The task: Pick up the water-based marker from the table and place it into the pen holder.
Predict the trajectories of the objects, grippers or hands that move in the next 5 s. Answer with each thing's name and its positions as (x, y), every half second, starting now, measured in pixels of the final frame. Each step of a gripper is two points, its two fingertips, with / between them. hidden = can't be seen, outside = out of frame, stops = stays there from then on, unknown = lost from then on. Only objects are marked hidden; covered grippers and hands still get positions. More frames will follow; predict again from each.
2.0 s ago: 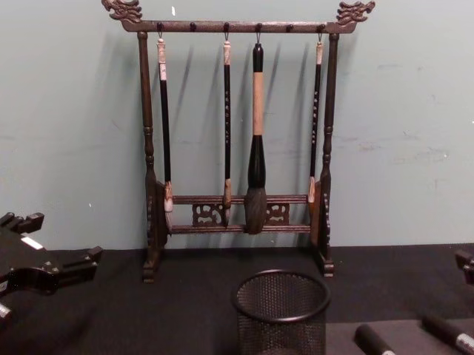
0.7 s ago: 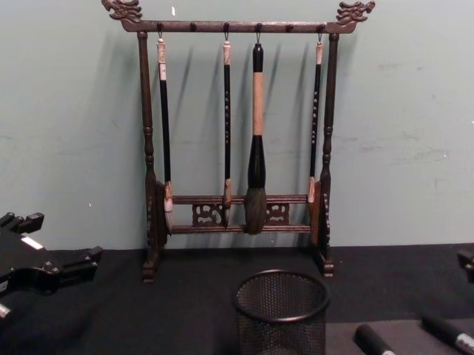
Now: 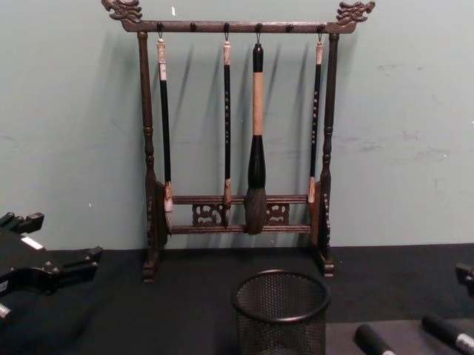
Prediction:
right gripper: (459, 272)/(473, 252) (453, 295)/(473, 274) (446, 314)/(473, 292) (440, 329)/(473, 306) (436, 338)/(473, 315) (435, 345)/(473, 322) (435, 349)/(473, 325) (436, 347)/(473, 325) (439, 346)/(473, 326) (451, 343)/(470, 333) (456, 339)/(470, 331)

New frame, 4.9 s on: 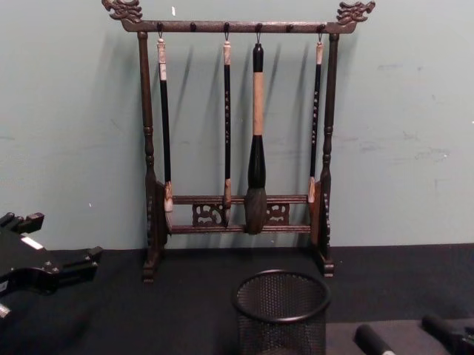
black marker with white label: (467, 350) (473, 334) (461, 279) (414, 234) (352, 210) (300, 211) (275, 223) (265, 236) (264, 242) (267, 276) (272, 307)
right gripper: (455, 342)/(469, 334) (460, 328)/(473, 319) (441, 267)/(455, 259) (391, 217)/(405, 211) (329, 191)/(343, 185) (279, 194)/(293, 187) (254, 206)/(268, 199) (243, 219)/(257, 212) (242, 225)/(256, 218) (240, 227)/(258, 219) (232, 230)/(263, 217)

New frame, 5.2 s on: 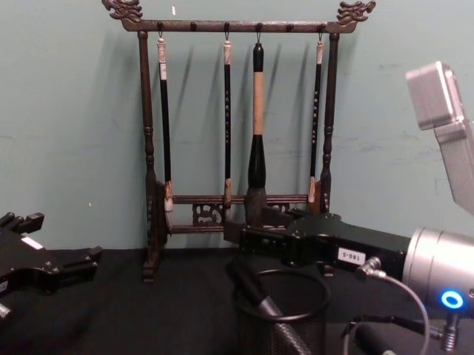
right gripper: (227, 231)/(267, 216) (229, 229)/(273, 212) (295, 221)/(346, 202) (352, 226)/(408, 205) (364, 280)/(422, 254) (359, 323)/(418, 296) (356, 351)/(414, 325) (354, 354)/(412, 333) (352, 354)/(410, 336) (351, 354)/(409, 337) (356, 354)/(404, 339)

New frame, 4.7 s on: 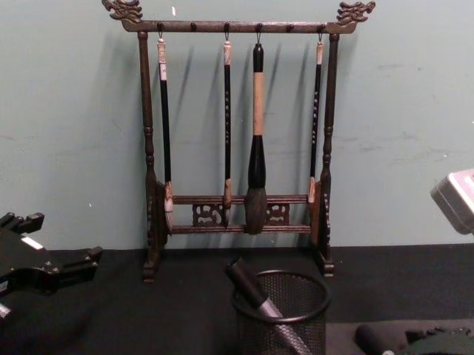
black marker with white label: (394, 354) (394, 354) (393, 354) (392, 354) (392, 354) (401, 346) (416, 284) (363, 224) (308, 201) (273, 213) (265, 223)
right gripper: (351, 354)/(409, 337) (360, 354)/(401, 341) (371, 354)/(393, 345) (376, 354)/(390, 347) (376, 354)/(390, 347) (382, 331)/(396, 324) (390, 261)/(404, 254) (340, 202)/(355, 195) (286, 179)/(301, 172) (250, 190)/(266, 183) (242, 201)/(257, 193)

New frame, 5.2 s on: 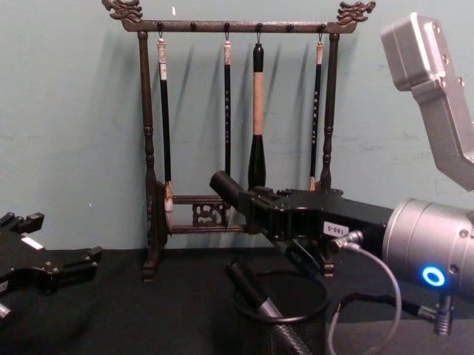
black marker with white label: (264, 225) (266, 243) (272, 318) stops
right gripper: (241, 203)/(257, 195) (238, 203)/(260, 195) (229, 202)/(279, 188) (270, 193)/(330, 177) (360, 221)/(420, 203) (378, 256)/(438, 237) stops

